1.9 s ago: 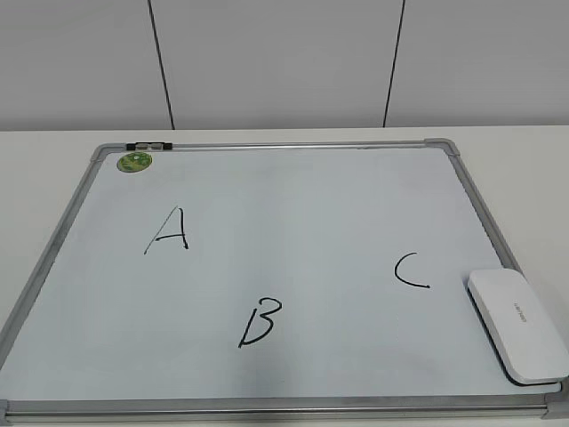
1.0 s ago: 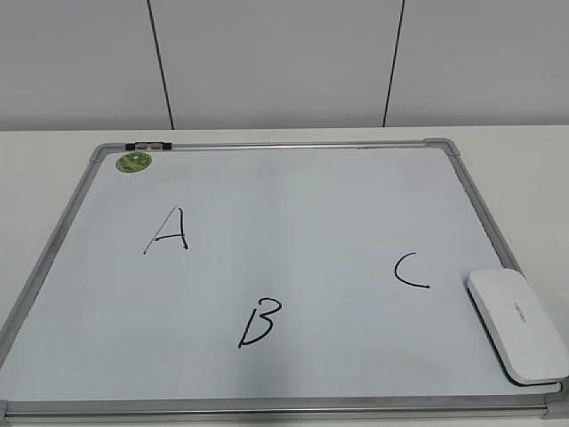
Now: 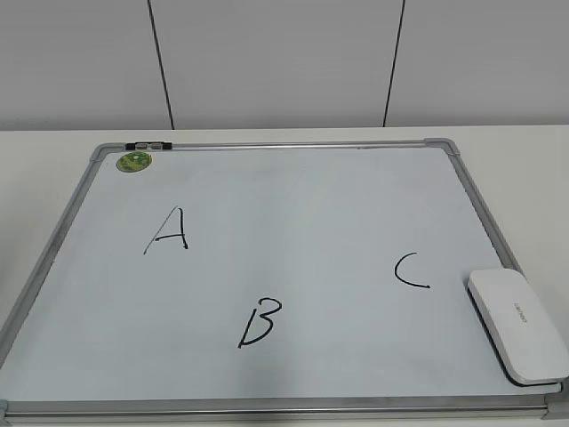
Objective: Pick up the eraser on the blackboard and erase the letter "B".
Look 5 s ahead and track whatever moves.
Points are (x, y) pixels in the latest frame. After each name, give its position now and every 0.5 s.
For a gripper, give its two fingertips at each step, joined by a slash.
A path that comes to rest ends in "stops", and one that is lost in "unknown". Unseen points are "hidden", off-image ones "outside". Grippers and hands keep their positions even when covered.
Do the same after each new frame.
robot's left gripper: outside outside (20, 155)/(41, 155) (54, 179)/(73, 179) (66, 195)/(84, 195) (75, 217)/(92, 217) (90, 219)/(96, 219) (92, 219)/(95, 219) stops
robot's right gripper: outside outside outside outside outside outside outside outside outside (559, 327)/outside (518, 307)/(567, 305)

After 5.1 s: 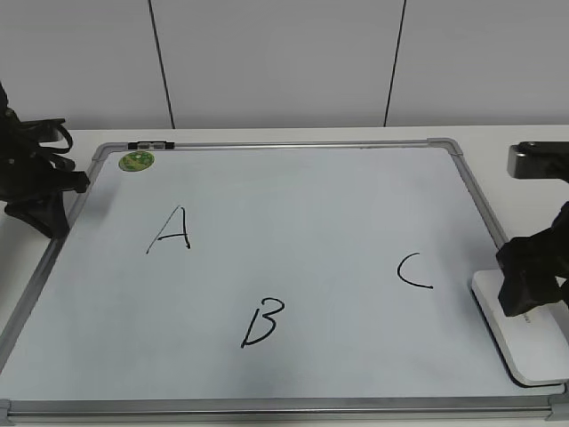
white eraser: (522, 327) (523, 327) (524, 327) (524, 328) (525, 328) (525, 328) (525, 328) (512, 311) (445, 285) (357, 278) (338, 282)
robot's right gripper: (509, 308)/(560, 303) (502, 322)/(564, 314) (501, 315)/(566, 311) (504, 322)/(561, 318) (498, 327)/(553, 323) (493, 332)/(546, 329) (496, 332)/(542, 329) (487, 324)/(534, 323) (410, 271)/(452, 265) (333, 280)/(372, 267) (298, 292)/(335, 278)

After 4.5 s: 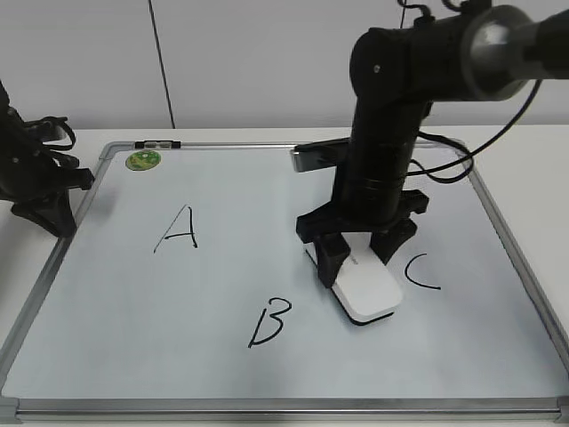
white eraser: (353, 278) (337, 282) (321, 286) (305, 297) (288, 309) (261, 335) (252, 346) (254, 345) (256, 343) (264, 331) (329, 285)
robot's right gripper: (331, 281)/(369, 268) (298, 292)/(335, 277) (293, 298)/(330, 282) (285, 305)/(322, 286) (267, 319)/(305, 298) (230, 355)/(268, 327) (221, 366)/(260, 336) (230, 357)/(270, 327) (235, 351)/(274, 321) (242, 342)/(281, 312) (285, 302)/(322, 279)

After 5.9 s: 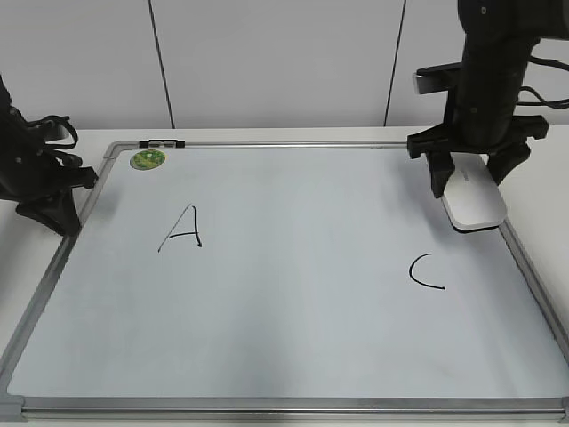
white eraser: (469, 190) (481, 205) (492, 219) (494, 222) (490, 225) stops
robot's left gripper: (105, 218)/(107, 218) (104, 218)/(107, 218) (104, 218)/(107, 218) (104, 218)/(107, 218) (104, 218)/(107, 218) (104, 217)/(110, 216) (77, 174)/(115, 169) (36, 100)/(81, 98) outside/(45, 114) outside outside
robot's right gripper: (442, 193)/(484, 185) (482, 202)/(523, 201) (472, 224)/(511, 223) (472, 224)/(511, 223) (466, 224)/(511, 224) (467, 184)/(513, 184) (481, 150)/(530, 151) (500, 125)/(556, 125) (529, 162)/outside outside outside

